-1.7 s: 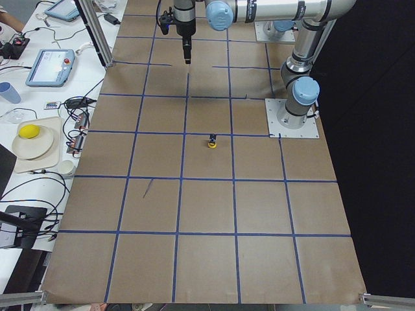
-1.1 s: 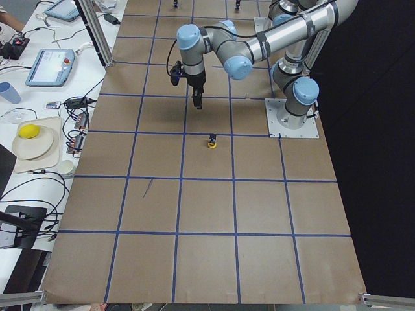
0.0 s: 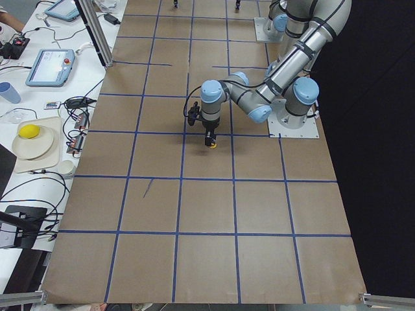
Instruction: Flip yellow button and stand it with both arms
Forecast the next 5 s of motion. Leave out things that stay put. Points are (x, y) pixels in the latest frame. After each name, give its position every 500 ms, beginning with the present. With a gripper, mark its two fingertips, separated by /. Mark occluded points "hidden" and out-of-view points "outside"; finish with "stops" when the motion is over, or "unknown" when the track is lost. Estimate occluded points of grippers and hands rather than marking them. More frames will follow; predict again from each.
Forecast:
robot's left gripper: (210, 145)/(212, 131) (211, 146)/(212, 132) (212, 145)/(212, 136) (210, 137)/(210, 130) (201, 100)/(200, 92) (193, 48)/(193, 39) (194, 16)/(195, 7) outside outside stops

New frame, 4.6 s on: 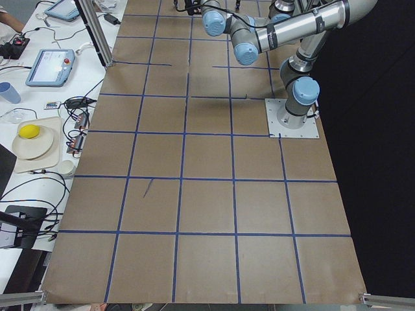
robot's left gripper: outside outside outside outside outside outside (188, 9)/outside (190, 29)/(187, 10) (196, 46)/(192, 31) (200, 58)/(196, 46) (198, 59)/(195, 46)

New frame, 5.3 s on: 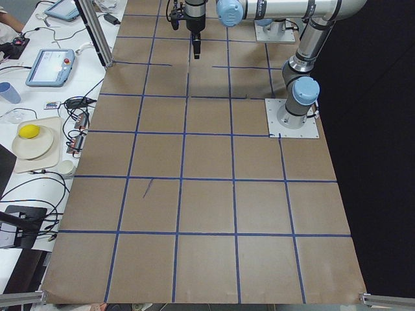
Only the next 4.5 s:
robot's left gripper: (197, 60)/(196, 47) (196, 61)/(196, 48) (195, 60)/(195, 47) (195, 57)/(195, 44) (198, 54)/(197, 41) (198, 56)/(197, 43) (191, 53)/(191, 40) (192, 52)/(191, 39) stops
robot's right gripper: outside outside (212, 1)/(207, 1) (213, 1)/(205, 1) outside outside outside outside outside outside

